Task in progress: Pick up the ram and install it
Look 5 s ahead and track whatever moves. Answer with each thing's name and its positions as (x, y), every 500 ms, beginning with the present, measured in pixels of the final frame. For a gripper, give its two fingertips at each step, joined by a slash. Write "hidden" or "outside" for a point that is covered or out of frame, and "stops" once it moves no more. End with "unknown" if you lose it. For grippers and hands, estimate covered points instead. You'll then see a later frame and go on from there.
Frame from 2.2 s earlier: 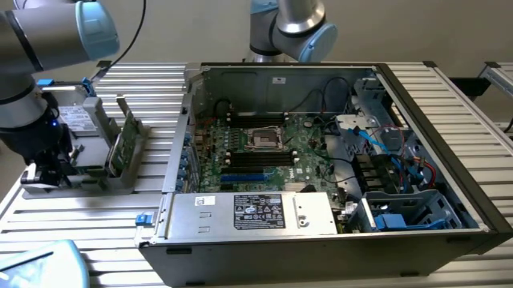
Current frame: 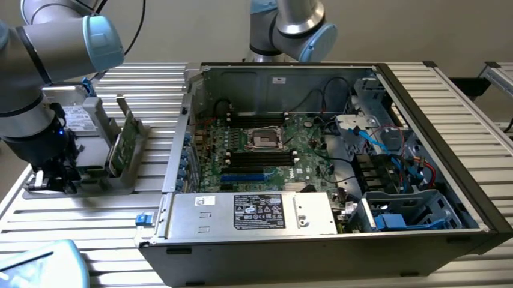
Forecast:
gripper: (74, 180)/(70, 191) (74, 181)/(71, 190) (73, 184)/(72, 187) (73, 185)/(72, 186) (73, 184)/(72, 186) (73, 184)/(72, 186) (72, 183)/(72, 184) (72, 182)/(71, 183) (70, 180)/(70, 181) (68, 177)/(68, 178) (66, 173)/(65, 175)

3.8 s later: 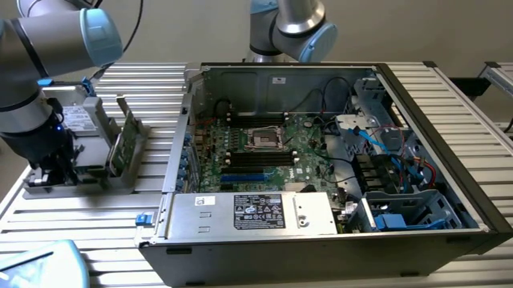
green RAM stick: (61, 184) (60, 181) (59, 178) (57, 173) (54, 168) (52, 161) (53, 155) (55, 148) (57, 141) (59, 135) (61, 129)
gripper: (71, 181)/(70, 182) (69, 178)/(69, 180) (67, 174)/(66, 176) (64, 171)/(64, 173) (63, 166)/(62, 168) (61, 160)/(61, 162) (63, 154)/(63, 156) (67, 147)/(66, 149) (70, 141)/(69, 143) (73, 135)/(72, 137) (76, 128)/(75, 130)

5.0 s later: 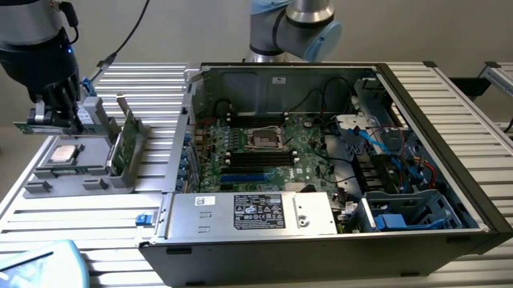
green RAM stick: (61, 129) (66, 120) (72, 111) (78, 101) (82, 92) (96, 86) (109, 86) (125, 84) (140, 82) (156, 81) (171, 80)
gripper: (76, 128)/(75, 130) (82, 120)/(81, 122) (88, 111)/(88, 113) (95, 101)/(94, 103) (101, 92)/(100, 94) (111, 87)/(110, 89) (126, 86)/(126, 88) (142, 86)/(141, 88) (157, 82)/(156, 84) (172, 80)/(172, 82) (187, 80)/(187, 82)

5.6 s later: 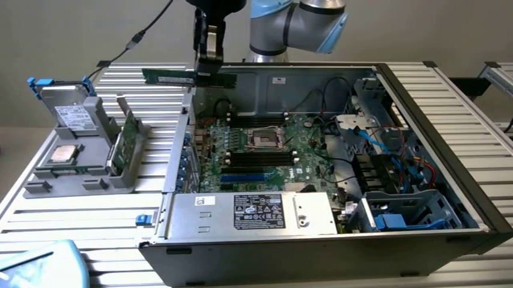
green RAM stick: (190, 78) (205, 78) (221, 77) (236, 76) (249, 76) (257, 77) (261, 78) (263, 80) (264, 81) (266, 82) (267, 84)
gripper: (205, 79)/(205, 81) (219, 78)/(220, 80) (234, 78)/(235, 80) (250, 77)/(250, 79) (265, 76)/(265, 78) (272, 77)/(273, 79) (272, 81)/(272, 82) (274, 83)/(274, 85) stops

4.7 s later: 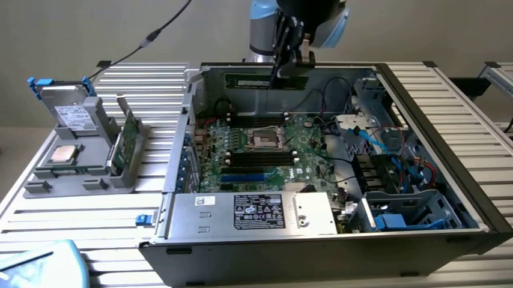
green RAM stick: (266, 82) (268, 85) (269, 87) (271, 89) (272, 92) (272, 94) (273, 97) (273, 97) (273, 97) (273, 97) (270, 100)
gripper: (277, 82)/(277, 84) (278, 84)/(278, 86) (279, 86)/(279, 88) (281, 89)/(281, 91) (283, 92)/(283, 93) (282, 95)/(283, 97) (282, 97)/(282, 98) (282, 97)/(282, 98) (282, 97)/(282, 98) (282, 97)/(282, 99) (277, 99)/(277, 100)

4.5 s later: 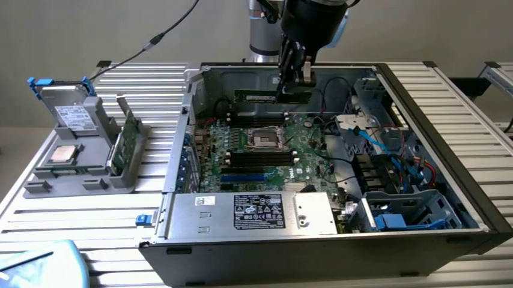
green RAM stick: (273, 97) (270, 100) (267, 103) (264, 107) (264, 112) (264, 117) (265, 120) (266, 121) stops
gripper: (282, 97)/(282, 99) (277, 99)/(277, 100) (274, 102)/(274, 103) (273, 107)/(274, 109) (273, 112)/(273, 114) (272, 116)/(273, 117) (273, 119)/(274, 120) (275, 121)/(276, 122) stops

